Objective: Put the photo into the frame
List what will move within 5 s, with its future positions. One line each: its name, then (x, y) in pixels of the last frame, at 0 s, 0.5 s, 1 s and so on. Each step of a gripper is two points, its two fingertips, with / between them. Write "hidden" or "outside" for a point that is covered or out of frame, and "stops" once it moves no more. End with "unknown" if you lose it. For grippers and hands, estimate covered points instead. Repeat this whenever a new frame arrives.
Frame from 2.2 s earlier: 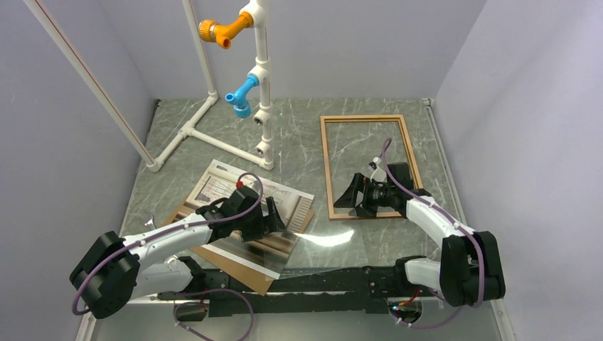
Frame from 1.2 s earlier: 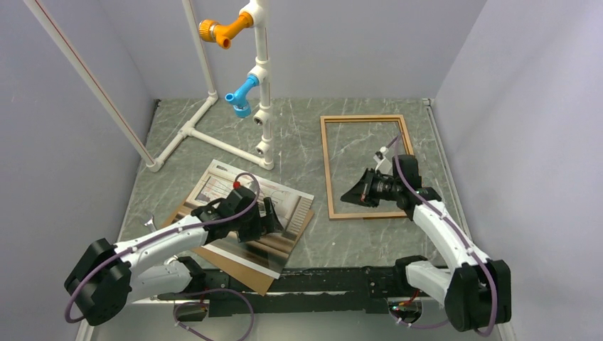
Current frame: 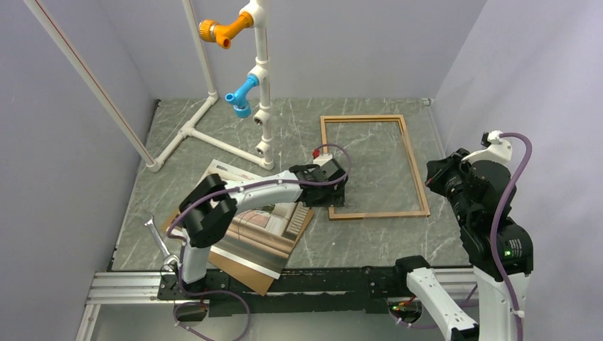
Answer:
wooden picture frame: (369, 166) (366, 166) (363, 166) (360, 167) (358, 179) (360, 190) (362, 195) stops
clear plastic pane: (382, 173) (377, 174) (372, 175) (368, 176) (369, 182) (367, 187) (361, 190) (357, 189) (352, 186) (359, 186) (360, 188)
robot's left gripper: (317, 204)/(340, 204) (318, 206)/(331, 206) (312, 206)/(315, 206) (311, 209)/(315, 208) (309, 226)/(312, 226) (312, 236)/(315, 236) (301, 236)/(321, 238) (298, 226)/(319, 227) (289, 205)/(307, 204) (295, 207)/(312, 207) (298, 217)/(314, 218)
robot's right gripper: (430, 162)/(430, 162) (425, 165)/(425, 165) (415, 170)/(415, 170) (410, 172)/(411, 172) (407, 172)/(408, 172) (400, 173)/(400, 173) (387, 173)/(388, 173) (380, 170)/(381, 170) (368, 160)/(368, 160) (382, 157)/(382, 157) (387, 164)/(387, 164)

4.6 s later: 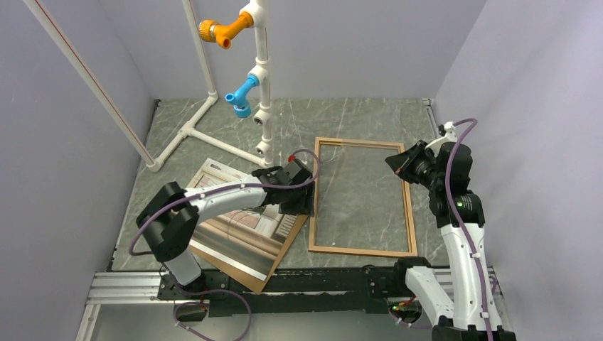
robot's right gripper: (387, 158)/(387, 159) (385, 167)/(385, 167) (382, 164)/(383, 165) (379, 165)/(379, 165) (377, 162)/(378, 162) (376, 162)/(376, 162) (378, 162)/(378, 162) (377, 165)/(377, 165) (376, 164)/(376, 165) stops

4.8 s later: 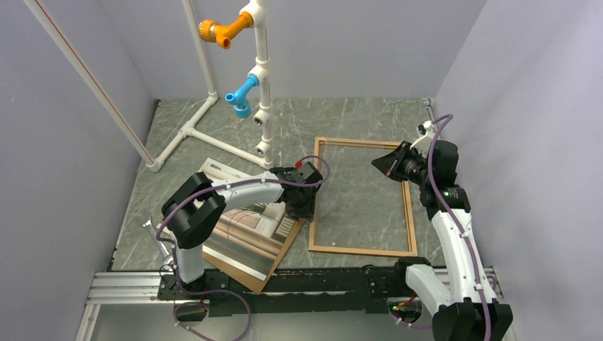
robot's right gripper: (373, 161)/(374, 161) (374, 161)/(374, 161) (376, 162)/(376, 162) (378, 164)/(379, 164) (377, 165)/(378, 165) (376, 166)/(377, 166) (377, 169)/(377, 170) (375, 168)/(375, 168) (373, 167)/(374, 167) (377, 169)/(377, 169) (379, 172)/(380, 173)

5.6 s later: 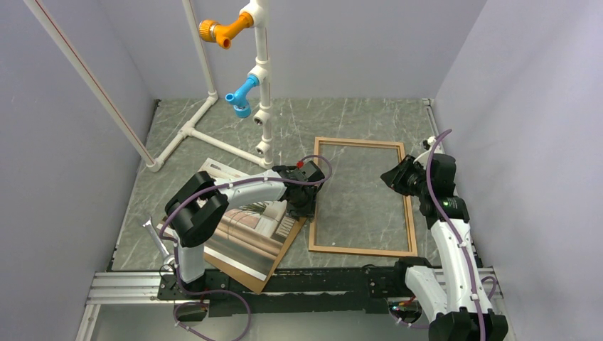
robot's left gripper: (299, 220)/(311, 221) (299, 220)/(311, 221) (299, 220)/(311, 221) (299, 220)/(311, 221) (299, 220)/(311, 221) (299, 220)/(311, 221) (299, 220)/(311, 221) (299, 220)/(311, 221) (300, 219)/(313, 221) (305, 200)/(325, 203) (298, 184)/(316, 191)
robot's right gripper: (382, 176)/(385, 177) (377, 178)/(387, 183) (377, 179)/(388, 184) (375, 177)/(388, 182) (371, 179)/(393, 188) (374, 184)/(398, 195) (386, 187)/(411, 201) (385, 187)/(410, 200) (379, 185)/(403, 199) (357, 192)/(382, 201) (327, 201)/(352, 204)

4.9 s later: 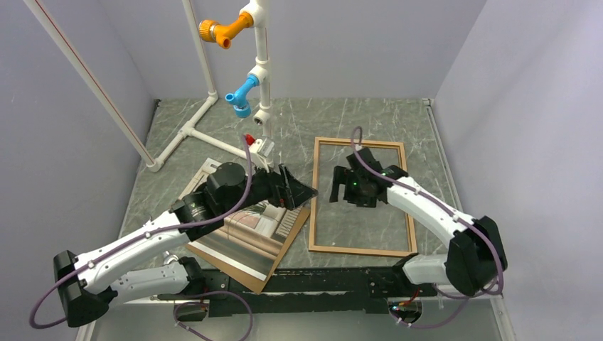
photo print with white back: (237, 214) (237, 214) (237, 214) (237, 214) (237, 214) (237, 214) (237, 214) (237, 214) (239, 213) (268, 203) (323, 185)
robot's left gripper: (299, 184)/(317, 191) (290, 185)/(310, 192) (281, 184)/(302, 189) (271, 188)/(295, 188) (271, 189)/(296, 189) (269, 190)/(295, 190) (265, 192)/(292, 192) (265, 193)/(292, 192) stops
robot's right gripper: (331, 200)/(356, 204) (300, 209)/(321, 207) (310, 213)/(319, 213) (317, 214)/(321, 213) (322, 215)/(328, 214) (304, 208)/(326, 206) (295, 198)/(314, 199) (297, 201)/(310, 204) (301, 201)/(301, 201) (306, 186)/(307, 186) (358, 147)/(358, 147)

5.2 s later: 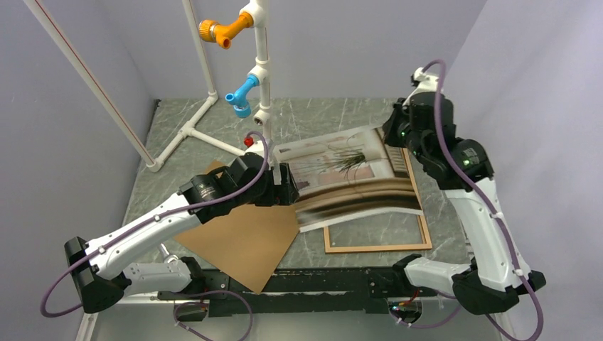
photo print with white back: (347, 177) (360, 153) (367, 139) (338, 173) (329, 181) (321, 186) stops
robot's left gripper: (271, 195)/(298, 195) (272, 196)/(299, 195) (274, 197)/(300, 197) (276, 195)/(302, 195) (266, 191)/(292, 190) (257, 190)/(283, 188) (265, 192)/(291, 191) (275, 207)/(300, 206) (262, 216)/(287, 212) (261, 221)/(284, 219) (262, 224)/(285, 222)
robot's right gripper: (385, 126)/(385, 126) (428, 111)/(428, 111) (400, 140)/(400, 140) (351, 173)/(352, 173) (311, 195)/(311, 194) (277, 209)/(296, 203) (286, 205)/(311, 201) (322, 199)/(346, 203) (357, 194)/(377, 207) (354, 196)/(372, 209) (349, 191)/(364, 203)

